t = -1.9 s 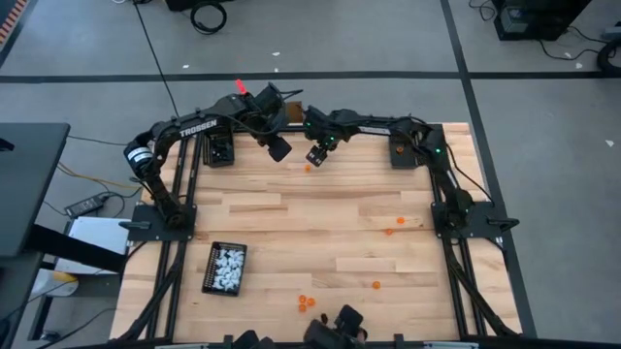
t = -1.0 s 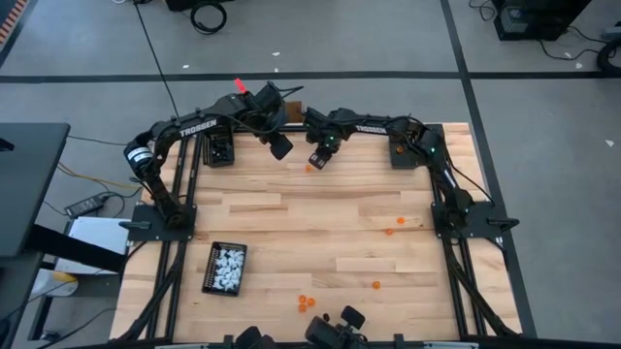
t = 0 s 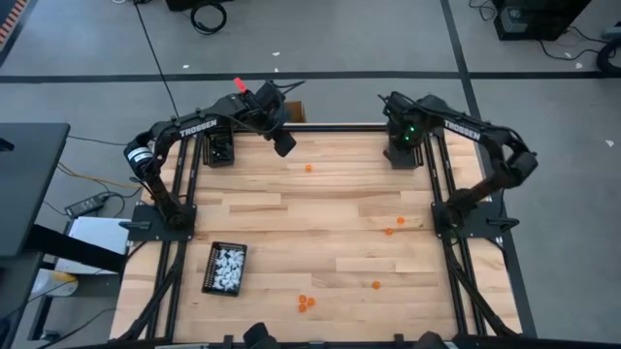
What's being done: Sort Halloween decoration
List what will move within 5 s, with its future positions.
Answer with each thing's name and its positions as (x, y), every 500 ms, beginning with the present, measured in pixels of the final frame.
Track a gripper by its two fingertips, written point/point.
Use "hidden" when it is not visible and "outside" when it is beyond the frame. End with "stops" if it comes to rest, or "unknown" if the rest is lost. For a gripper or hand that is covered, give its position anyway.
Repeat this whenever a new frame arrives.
small orange pumpkin: (308, 168) (308, 168) (308, 168) hidden hidden hidden (308, 168) hidden hidden hidden (343, 204)
robot's left gripper: (289, 139)/(292, 144) (292, 140)/(297, 144) (296, 160)/(300, 165) (272, 167)/(277, 172) (263, 150)/(269, 154) (264, 141)/(269, 146) (289, 149)/(293, 154) (302, 165)/(306, 170) (309, 168)/(313, 172) (325, 192)/(327, 195) (325, 187)/(328, 193)
robot's right gripper: (401, 154)/(404, 151) (377, 158)/(387, 152) (318, 169)/(325, 161) (307, 171)/(313, 163) (310, 171)/(312, 165) (317, 173)/(316, 169) (337, 162)/(337, 162) (350, 156)/(351, 156) (351, 164)/(351, 164) (349, 168)/(350, 167) (349, 182)/(349, 181)

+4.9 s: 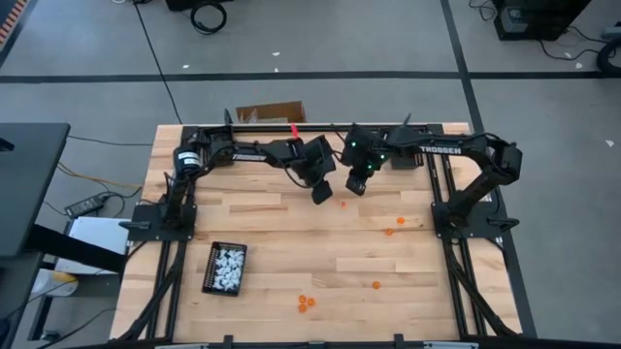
small orange pumpkin: (343, 204) hidden hidden hidden hidden hidden hidden hidden hidden (398, 157) (398, 157)
robot's left gripper: (330, 189)/(332, 194) (311, 168)/(315, 176) (308, 160)/(312, 168) (304, 160)/(308, 167) (300, 155)/(305, 162) (293, 140)/(298, 147) (293, 137)/(298, 145) (293, 139)/(297, 146) (296, 135)/(301, 144) stops
robot's right gripper: (348, 184)/(348, 183) (364, 209)/(366, 201) (368, 215)/(369, 203) (365, 215)/(366, 204) (366, 210)/(367, 207) (377, 167)/(378, 165) (399, 148)/(405, 145) (407, 180)/(421, 175) (394, 217)/(406, 215) (395, 222)/(406, 220) (398, 223)/(403, 222)

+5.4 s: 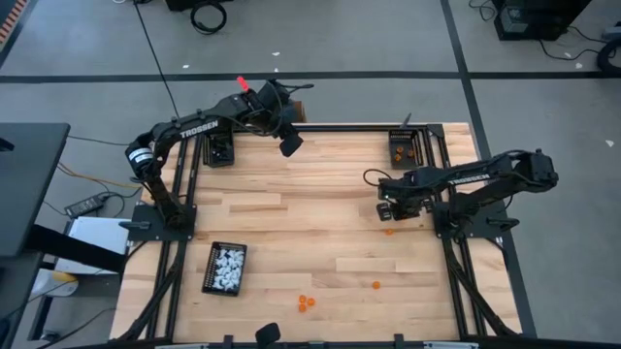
small orange pumpkin: hidden (381, 196) (363, 192) (332, 185) (308, 180) hidden hidden hidden hidden hidden hidden
robot's left gripper: (298, 133)/(302, 142) (297, 134)/(302, 142) (296, 136)/(299, 145) (295, 140)/(298, 149) (280, 167)/(283, 174) (280, 167)/(283, 174) (281, 165)/(284, 172) (282, 164)/(285, 171) (287, 157)/(290, 165) stops
robot's right gripper: (396, 221)/(401, 221) (389, 199)/(392, 199) (405, 184)/(407, 183) (349, 167)/(356, 166) (308, 173)/(316, 168) (304, 187)/(311, 180) (311, 183)/(312, 182) (334, 170)/(334, 170) (316, 181)/(321, 171) (316, 178)/(321, 172) (325, 179)/(327, 176)

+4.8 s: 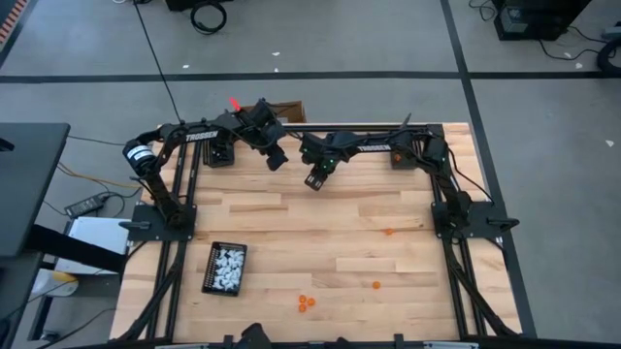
small orange pumpkin: (389, 232) (389, 232) (389, 232) (389, 232) hidden hidden hidden (402, 252) (428, 270) hidden hidden
robot's left gripper: (284, 154)/(288, 161) (284, 155)/(288, 160) (289, 156)/(293, 162) (295, 154)/(301, 158) (303, 195)/(306, 202) (297, 235)/(297, 245) (292, 243)/(292, 254) (296, 241)/(296, 252) (298, 237)/(299, 248) (302, 230)/(303, 241) (310, 218)/(311, 229)
robot's right gripper: (317, 177)/(320, 173) (341, 175)/(343, 171) (388, 154)/(390, 151) (395, 151)/(402, 146) (384, 179)/(393, 173) (389, 230)/(400, 225) (383, 233)/(393, 228) (389, 237)/(393, 234) (393, 240)/(398, 237) (443, 282)/(449, 266) (448, 294)/(452, 279)

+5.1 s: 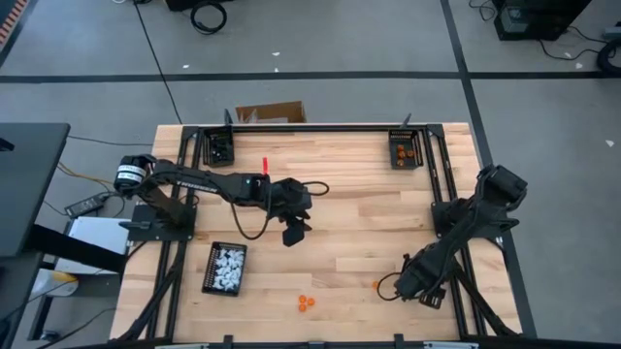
robot's left gripper: (310, 218)/(311, 229) (307, 219)/(309, 230) (307, 219)/(308, 230) (302, 200)/(305, 210) (301, 185)/(305, 194) (300, 175)/(305, 183) (302, 182)/(309, 189) (300, 235)/(304, 246) (295, 274)/(299, 286) (287, 283)/(291, 296) (284, 285)/(287, 298)
robot's right gripper: (446, 293)/(450, 278) (444, 292)/(446, 282) (440, 286)/(441, 282) (411, 235)/(413, 232) (401, 176)/(404, 175) (400, 146)/(406, 144) (381, 177)/(388, 172) (372, 232)/(380, 226) (378, 283)/(386, 277) (375, 286)/(384, 280) (378, 279)/(388, 273)

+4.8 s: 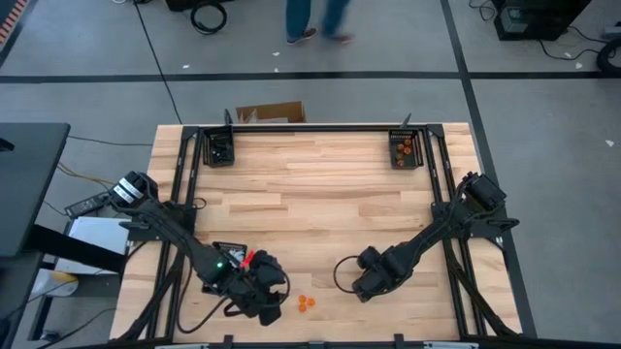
small orange pumpkin: hidden hidden hidden hidden hidden hidden (364, 268) (343, 272) hidden hidden hidden
robot's left gripper: (286, 283)/(289, 295) (281, 289)/(284, 302) (281, 289)/(284, 302) (281, 289)/(284, 302) (280, 288)/(283, 300) (280, 281)/(284, 294) (287, 268)/(291, 280) (287, 258)/(292, 269) (284, 270)/(289, 282) stops
robot's right gripper: (373, 287)/(382, 281) (373, 270)/(382, 264) (375, 273)/(384, 266) (377, 271)/(381, 268) (383, 270)/(386, 268) (393, 256)/(394, 256) (393, 207)/(394, 205) (354, 265)/(364, 253) (339, 283)/(348, 271) (341, 273)/(345, 268) (355, 257)/(355, 257)

